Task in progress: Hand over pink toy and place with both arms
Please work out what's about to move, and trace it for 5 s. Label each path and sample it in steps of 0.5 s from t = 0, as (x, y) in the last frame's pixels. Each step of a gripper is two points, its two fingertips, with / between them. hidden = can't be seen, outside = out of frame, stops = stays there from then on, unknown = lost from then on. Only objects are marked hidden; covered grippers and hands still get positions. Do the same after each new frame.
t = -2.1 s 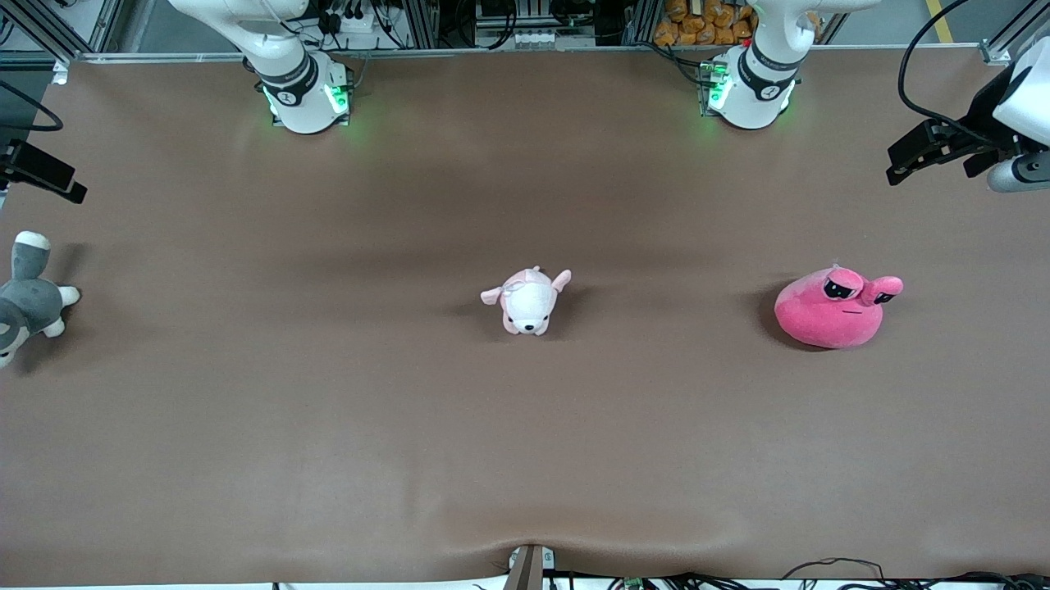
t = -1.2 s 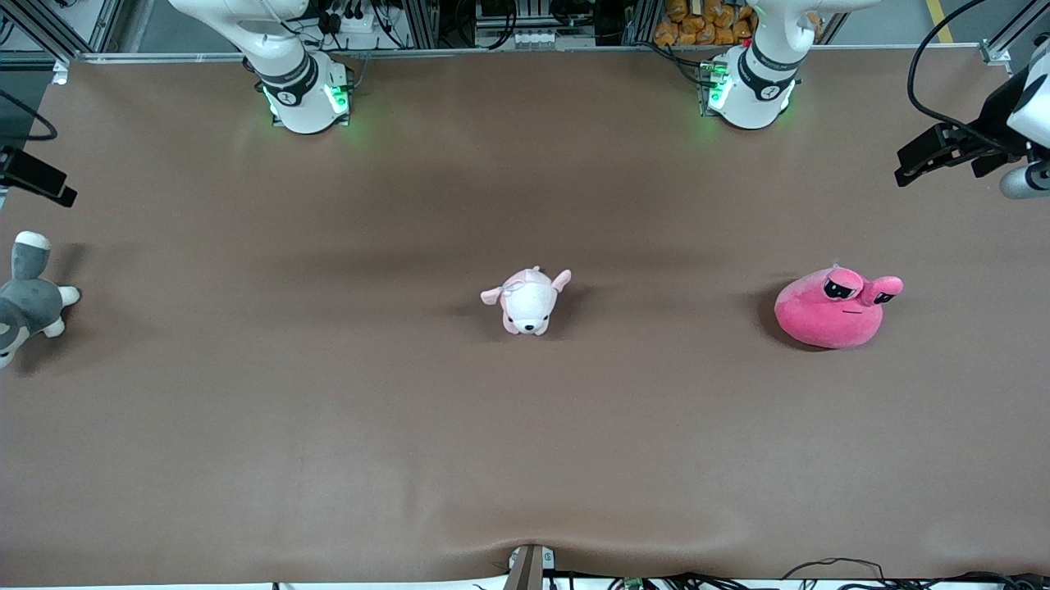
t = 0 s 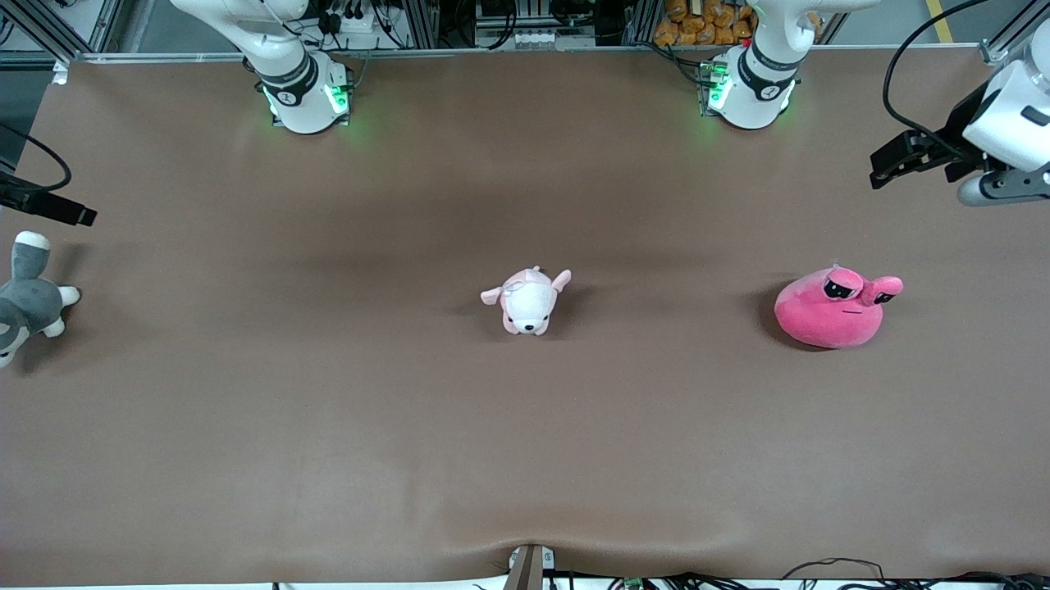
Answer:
robot's left gripper: (878, 186)/(948, 178) (887, 186)/(957, 178) (885, 188)/(954, 179) (898, 204)/(963, 187) (941, 213)/(1002, 189) (910, 244)/(951, 202) (855, 286)/(877, 236) (857, 299)/(863, 248) (898, 297)/(894, 245) (901, 299)/(892, 250) (873, 298)/(867, 265)
robot's right gripper: (29, 194)/(90, 217) (81, 193)/(122, 228) (140, 193)/(168, 240) (218, 190)/(225, 251) (230, 193)/(237, 255) stops

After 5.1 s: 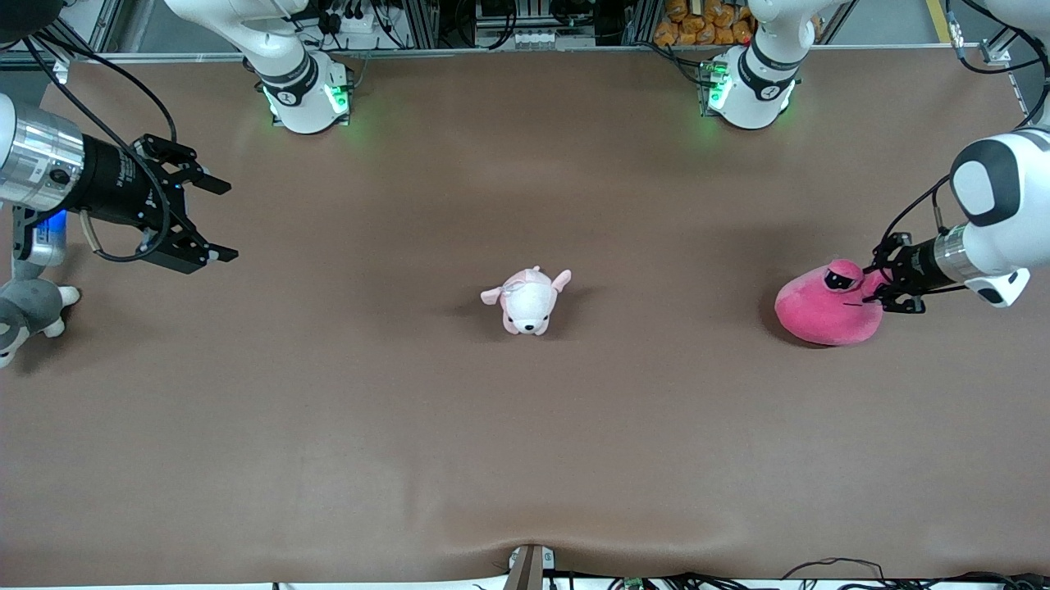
bright pink plush toy: (832, 305) (818, 314) (804, 323) (793, 321) (762, 308) (717, 290) (653, 279) (574, 265) (530, 261) (520, 262) (517, 262)
robot's left gripper: (868, 297)/(864, 270) (869, 306)/(867, 296) (845, 310)/(845, 303) (823, 310)/(823, 302) (807, 291)/(808, 283) (751, 274)/(752, 267) (679, 262)/(679, 253) (595, 245)/(595, 236) (542, 232)/(542, 224) (526, 236)/(526, 228) (525, 235)/(524, 227)
robot's right gripper: (228, 192)/(234, 254) (228, 192)/(234, 254) (227, 192)/(234, 254) (228, 191)/(234, 253) (237, 188)/(246, 249) (248, 185)/(257, 247) (339, 190)/(340, 254) (460, 220)/(438, 281) (503, 200)/(481, 258) (519, 197)/(508, 230) (506, 217)/(504, 225)

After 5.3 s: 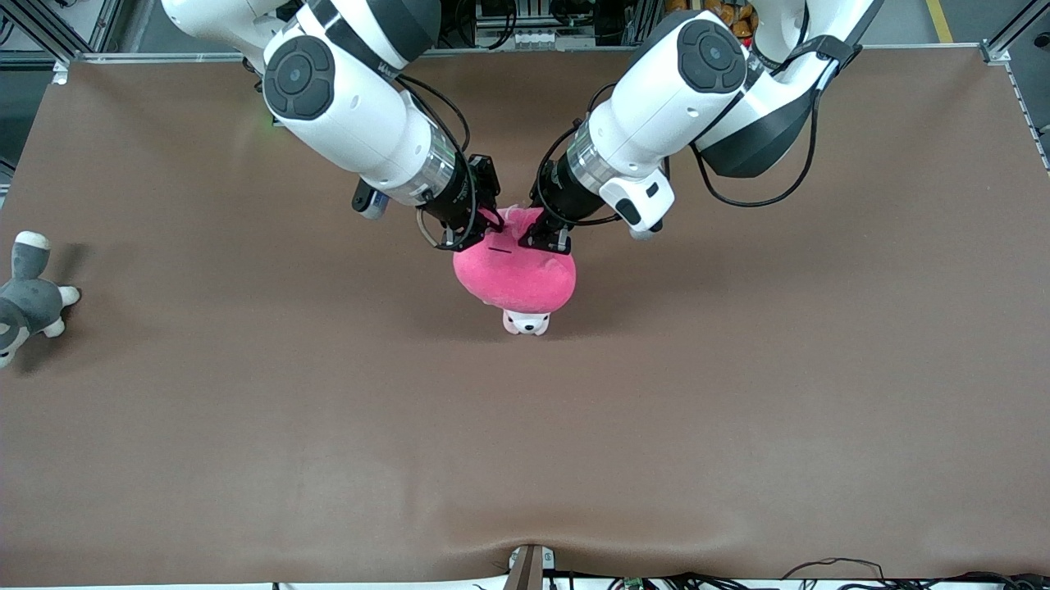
bright pink plush toy: (515, 262) (420, 289) (325, 316) (237, 341) (225, 341) stops
robot's left gripper: (525, 240)/(525, 226) (563, 282)/(556, 230) (659, 289)/(662, 232) (762, 294)/(781, 241) (860, 311)/(895, 266) (915, 307)/(967, 276) (921, 279)/(986, 258) (896, 216)/(961, 198) (877, 184)/(942, 169) stops
robot's right gripper: (500, 222)/(498, 228) (461, 229)/(459, 234) (321, 283)/(319, 289) (203, 324)/(202, 330) (190, 328)/(191, 332) (174, 307)/(183, 343) (124, 297)/(138, 351) (109, 256)/(154, 294) outside/(79, 234) (7, 163)/(90, 162) (7, 153)/(82, 153)

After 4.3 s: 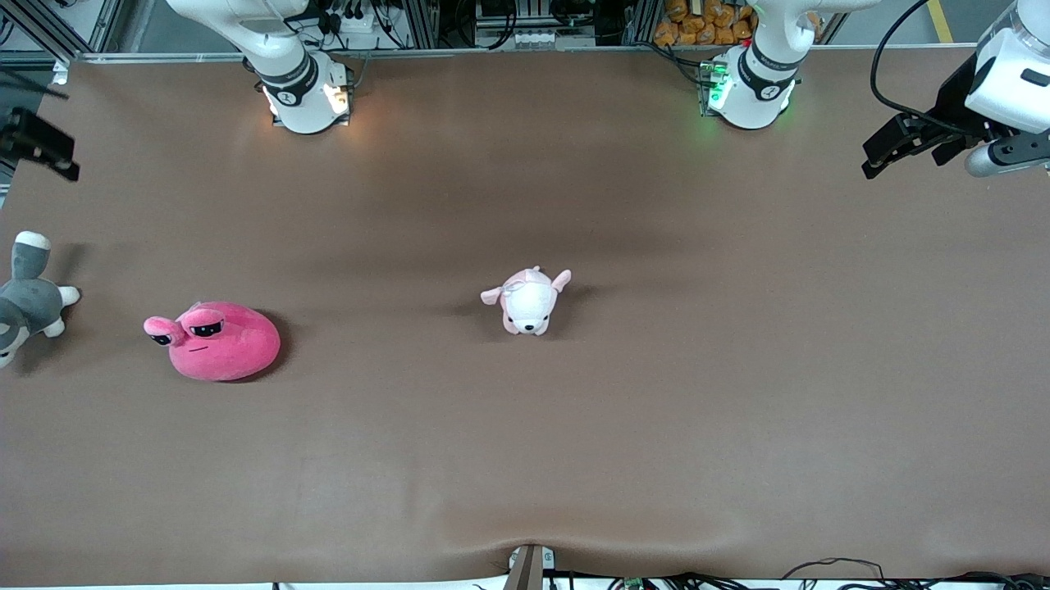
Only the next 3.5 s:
robot's left gripper: (871, 177)/(936, 163) (872, 178)/(937, 164) (879, 176)/(944, 164) (881, 172)/(948, 161) (887, 171)/(955, 162) stops
robot's right gripper: outside/(72, 177) (14, 152)/(93, 152) (5, 153)/(80, 153) (6, 153)/(81, 152) (7, 169)/(82, 170) outside/(74, 170) stops

